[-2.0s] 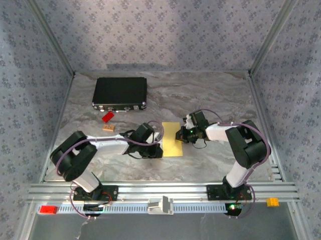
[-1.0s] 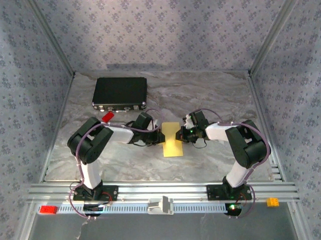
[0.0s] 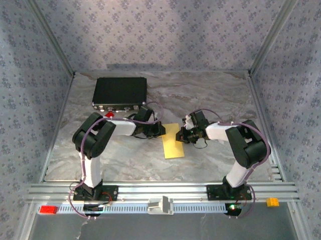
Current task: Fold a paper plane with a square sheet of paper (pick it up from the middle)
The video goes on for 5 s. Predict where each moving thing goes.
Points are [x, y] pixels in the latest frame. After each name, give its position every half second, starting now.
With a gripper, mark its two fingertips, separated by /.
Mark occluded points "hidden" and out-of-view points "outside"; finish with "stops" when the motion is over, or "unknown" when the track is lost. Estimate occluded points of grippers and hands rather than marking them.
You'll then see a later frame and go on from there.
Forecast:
robot's left gripper: [165, 134]/[166, 134] [165, 127]/[165, 127] stops
robot's right gripper: [176, 140]/[176, 140] [176, 140]/[176, 140] [176, 140]/[176, 140] [181, 142]/[185, 144] [182, 152]/[187, 156] [180, 154]/[184, 157] [181, 153]/[186, 156] [180, 153]/[185, 157] [179, 151]/[183, 154] [178, 145]/[181, 148] [178, 144]/[179, 145]

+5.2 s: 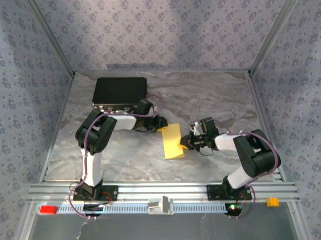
robot's left gripper: [165, 128]/[168, 126] [160, 118]/[166, 116] [163, 137]/[170, 138] [172, 147]/[181, 155] [173, 146]/[181, 156] [174, 148]/[178, 153] [175, 150]/[175, 150] [170, 145]/[170, 145] [171, 144]/[172, 145] stops
robot's right gripper: [178, 144]/[179, 144] [176, 141]/[176, 141] [175, 137]/[177, 139] [176, 138]/[177, 140] [176, 138]/[177, 140] [176, 138]/[177, 139] [179, 135]/[180, 137] [182, 138]/[183, 140] [174, 146]/[175, 146] stops

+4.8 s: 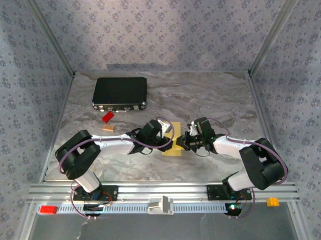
robot's right gripper: [175, 144]/[175, 144] [177, 147]/[177, 148] [180, 150]/[181, 151] [183, 150]/[183, 150] [179, 150]/[179, 150] [181, 150]/[181, 150] stops

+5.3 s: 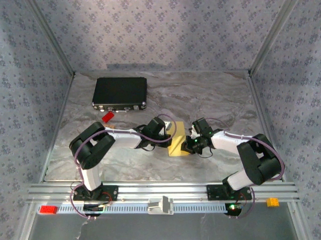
robot's right gripper: [182, 150]/[182, 150] [182, 150]/[182, 150] [182, 150]/[182, 150] [180, 140]/[180, 140] [175, 140]/[175, 140] [177, 143]/[177, 144] [179, 137]/[179, 137] [181, 140]/[181, 140] [184, 137]/[184, 137] [187, 133]/[187, 133] [178, 139]/[178, 140]

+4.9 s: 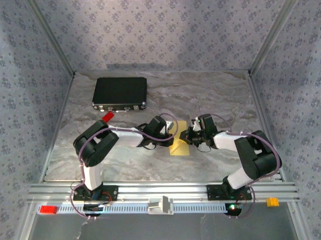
robot's left gripper: [172, 142]/[172, 142] [172, 141]/[172, 142] [167, 137]/[172, 138] [179, 146]/[179, 146] [178, 150]/[179, 150] [176, 152]/[177, 152] [172, 155]/[173, 155] [175, 148]/[175, 148] stops

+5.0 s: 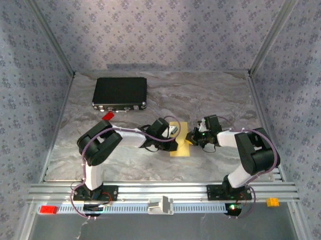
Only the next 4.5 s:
robot's left gripper: [177, 149]/[177, 149] [177, 149]/[177, 149] [176, 149]/[176, 149] [176, 149]/[176, 149] [179, 146]/[179, 146] [178, 148]/[178, 148] [172, 152]/[173, 153] [177, 150]/[179, 150] [173, 153]/[174, 153] [169, 156]/[170, 156]

